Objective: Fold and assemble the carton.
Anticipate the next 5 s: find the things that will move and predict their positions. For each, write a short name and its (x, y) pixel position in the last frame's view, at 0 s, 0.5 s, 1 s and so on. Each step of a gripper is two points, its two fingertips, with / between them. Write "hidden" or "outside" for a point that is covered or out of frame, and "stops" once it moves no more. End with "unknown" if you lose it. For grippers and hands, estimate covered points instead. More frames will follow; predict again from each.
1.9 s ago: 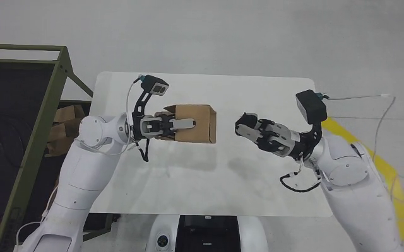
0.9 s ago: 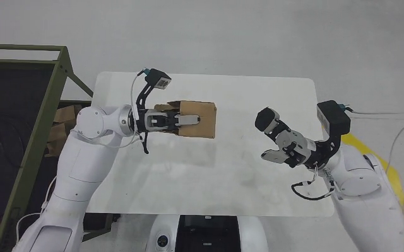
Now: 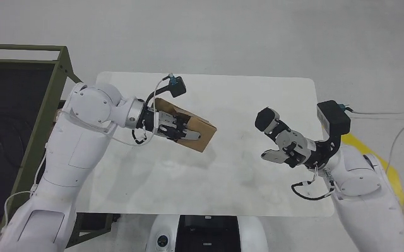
brown cardboard carton: (186, 126) (189, 127) (184, 122) (179, 123) (179, 130) (184, 136) (188, 140) (191, 142) (192, 143) stops
robot's left gripper: (201, 137)/(201, 137) (203, 140)/(203, 140) (195, 139)/(195, 139) (187, 140)/(187, 141) (185, 149)/(185, 149) (187, 150)/(187, 151) (191, 155)/(191, 156) (191, 156)/(191, 157) (193, 150)/(190, 161) (196, 146)/(193, 163) (194, 133)/(189, 172)

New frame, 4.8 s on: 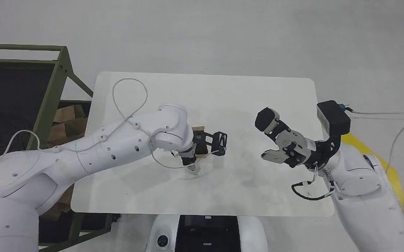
robot's left gripper: (198, 137)/(192, 172) (191, 126)/(184, 168) (174, 92)/(182, 140) (148, 97)/(171, 135) (145, 108)/(167, 145) (148, 113)/(170, 145) (151, 120)/(175, 146) (155, 121)/(177, 144) (154, 117)/(176, 138) (161, 114)/(183, 137) (164, 107)/(187, 129)
robot's right gripper: (265, 158)/(255, 115) (265, 158)/(255, 115) (259, 155)/(253, 111) (249, 147)/(251, 105) (245, 149)/(250, 108) (224, 141)/(246, 111) (211, 144)/(240, 121) (205, 157)/(232, 135) (195, 163)/(222, 140) (192, 161)/(219, 139) (191, 158)/(218, 137)

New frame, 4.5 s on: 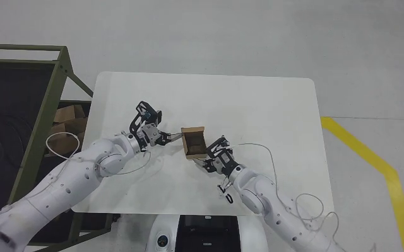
robot's left gripper: (161, 114)/(183, 137) (164, 107)/(187, 129) (167, 107)/(187, 131) (163, 111)/(182, 136) (164, 116)/(183, 140) (168, 118)/(186, 143) (171, 121)/(188, 146) (173, 123)/(190, 148) (173, 123)/(192, 147) (171, 121)/(191, 144) (157, 109)/(181, 126)
robot's right gripper: (192, 161)/(219, 139) (191, 158)/(218, 137) (189, 156)/(215, 134) (193, 152)/(218, 133) (206, 143)/(237, 132) (199, 142)/(231, 132) (199, 141)/(232, 132) (201, 141)/(233, 131) (199, 141)/(232, 130) (199, 141)/(232, 130) (194, 152)/(225, 134)

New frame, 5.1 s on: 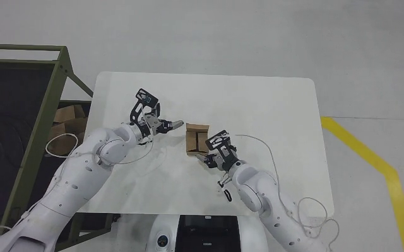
robot's left gripper: (159, 107)/(183, 124) (167, 106)/(190, 126) (167, 109)/(189, 130) (169, 111)/(192, 133) (172, 113)/(194, 136) stops
robot's right gripper: (195, 156)/(225, 137) (198, 157)/(227, 140) (200, 150)/(230, 136) (202, 148)/(235, 131) (197, 149)/(230, 131) (197, 148)/(230, 130) (197, 151)/(229, 131) stops

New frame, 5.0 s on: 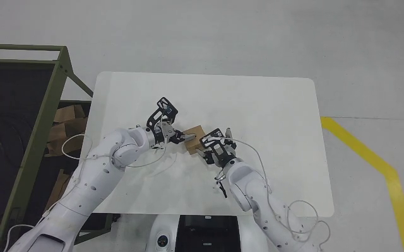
robot's left gripper: (175, 114)/(196, 138) (175, 114)/(196, 138) (176, 115)/(196, 138) (176, 115)/(196, 138) (176, 115)/(196, 139) (176, 116)/(196, 140) (176, 115)/(196, 139) (176, 116)/(196, 140) (176, 116)/(196, 140) (170, 113)/(192, 134) (162, 110)/(187, 124)

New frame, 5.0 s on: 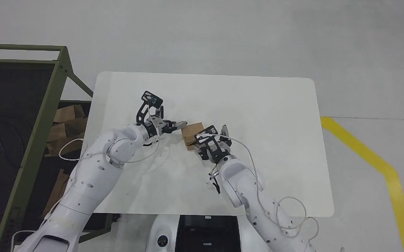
robot's left gripper: (162, 110)/(187, 124) (164, 111)/(189, 125) (166, 112)/(190, 127) (167, 112)/(191, 128) (169, 112)/(193, 128) (169, 112)/(193, 128) (170, 112)/(193, 128) (173, 115)/(194, 130) (173, 115)/(191, 128) (175, 118)/(193, 130) (177, 125)/(189, 129)
robot's right gripper: (191, 147)/(223, 129) (196, 148)/(226, 131) (201, 141)/(233, 128) (207, 140)/(240, 128) (200, 142)/(233, 128) (199, 142)/(232, 127) (199, 142)/(231, 127) (200, 140)/(233, 127) (202, 139)/(236, 126) (204, 138)/(238, 126) (205, 139)/(239, 127)

